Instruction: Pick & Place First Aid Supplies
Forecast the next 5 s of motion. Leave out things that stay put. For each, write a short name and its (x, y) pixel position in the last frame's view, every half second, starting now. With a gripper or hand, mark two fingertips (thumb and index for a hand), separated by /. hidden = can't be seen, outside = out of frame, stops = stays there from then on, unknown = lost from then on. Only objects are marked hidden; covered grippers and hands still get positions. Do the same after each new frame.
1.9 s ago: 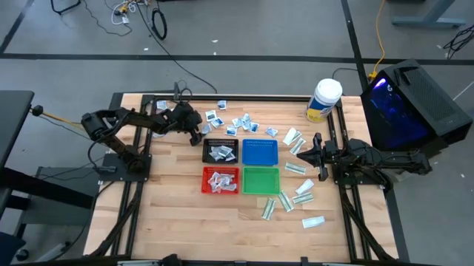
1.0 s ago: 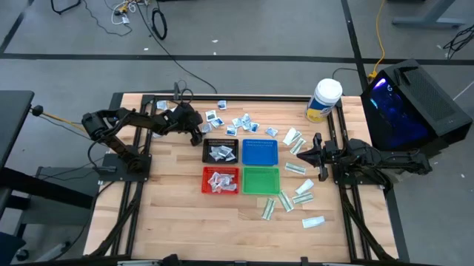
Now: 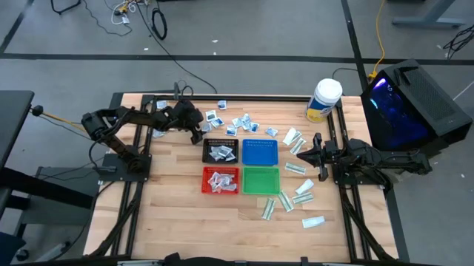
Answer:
robot's left gripper: (203, 121)/(207, 133) (205, 121)/(209, 133) (205, 121)/(208, 133) (205, 120)/(209, 132) (205, 121)/(208, 133) (205, 124)/(208, 134) (205, 126)/(207, 132) (204, 123)/(206, 130) (202, 120)/(204, 127) (204, 119)/(207, 126) (211, 128)/(213, 136)

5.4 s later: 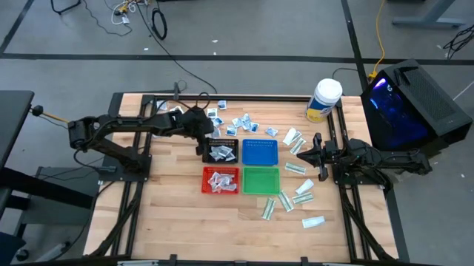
small blue-and-white wipe packet: (214, 133) (217, 144) (218, 148) (217, 149) stops
robot's left gripper: (214, 131)/(215, 139) (217, 140)/(217, 149) (218, 146)/(218, 154) (219, 145)/(219, 154) (219, 141)/(219, 154) (217, 121)/(220, 134) (210, 101)/(214, 114) (205, 97)/(209, 110) (207, 101)/(208, 114) (205, 96)/(208, 112) (207, 100)/(207, 115)

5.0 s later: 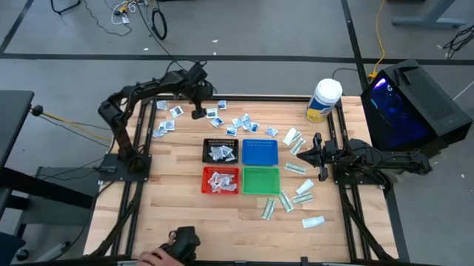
human hand: (148, 265)/(137, 262) (153, 265)/(142, 261) (156, 265)/(144, 259) (162, 265)/(150, 259) stops
robot's left gripper: (207, 100)/(207, 115) (208, 102)/(208, 117) (212, 95)/(213, 110) (213, 102)/(212, 116) (213, 104)/(213, 118) (213, 107)/(213, 121) stops

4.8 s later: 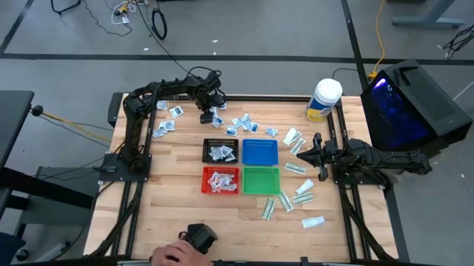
small blue-and-white wipe packet: (213, 112) (215, 110) (218, 108) (224, 122) (228, 138) (224, 143) (221, 147) (221, 150) (224, 150) stops
robot's left gripper: (210, 108)/(211, 118) (210, 102)/(211, 112) (215, 101)/(216, 112) (227, 117)/(226, 128) (228, 132)/(225, 144) (222, 138)/(221, 149) (217, 144)/(217, 155) (217, 146)/(216, 157) (219, 142)/(219, 158) (211, 124)/(214, 140) (193, 105)/(201, 119)

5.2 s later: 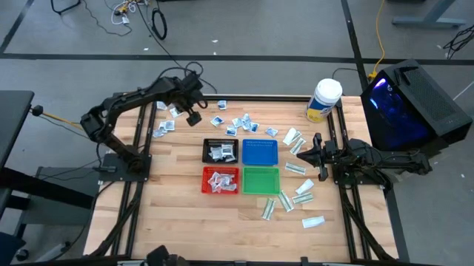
human hand: outside outside outside (141, 265)/(127, 252) (145, 263)/(133, 247) (146, 261)/(136, 244) (145, 262)/(134, 247) (144, 263)/(132, 250) stops
robot's left gripper: (188, 105)/(196, 118) (175, 110)/(185, 122) (170, 113)/(180, 123) (174, 105)/(184, 115) (174, 106)/(181, 118) (175, 107)/(182, 118) (177, 111)/(182, 117) (177, 111)/(181, 118) (178, 108)/(183, 115) (180, 106)/(185, 114) (180, 106)/(186, 117)

